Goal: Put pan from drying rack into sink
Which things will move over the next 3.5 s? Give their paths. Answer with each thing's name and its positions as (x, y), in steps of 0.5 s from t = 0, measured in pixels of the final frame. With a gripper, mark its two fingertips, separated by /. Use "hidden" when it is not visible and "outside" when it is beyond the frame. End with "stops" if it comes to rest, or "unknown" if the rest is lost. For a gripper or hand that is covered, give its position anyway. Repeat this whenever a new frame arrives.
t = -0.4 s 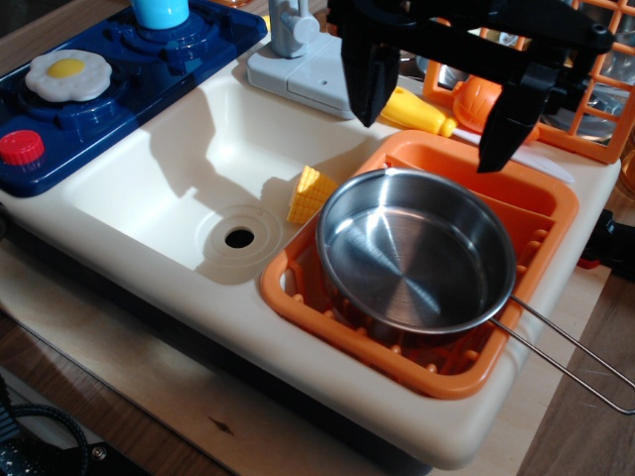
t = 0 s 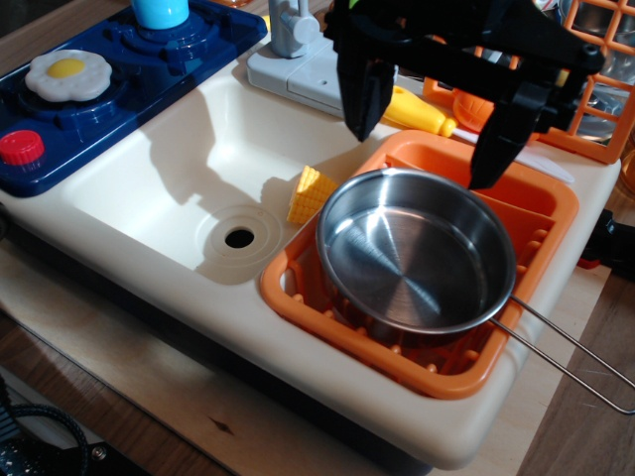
steel pan with wire handle: (421, 257) (418, 256) (416, 255) (411, 251) (397, 235) (256, 140) (130, 101) (151, 146)
black robot gripper: (361, 141)/(474, 189) (332, 172)/(423, 212) (302, 202)/(372, 235) (282, 225)/(328, 249) (296, 212)/(316, 224) (177, 117)/(192, 128) (77, 79)/(89, 89) (88, 93)/(111, 109)

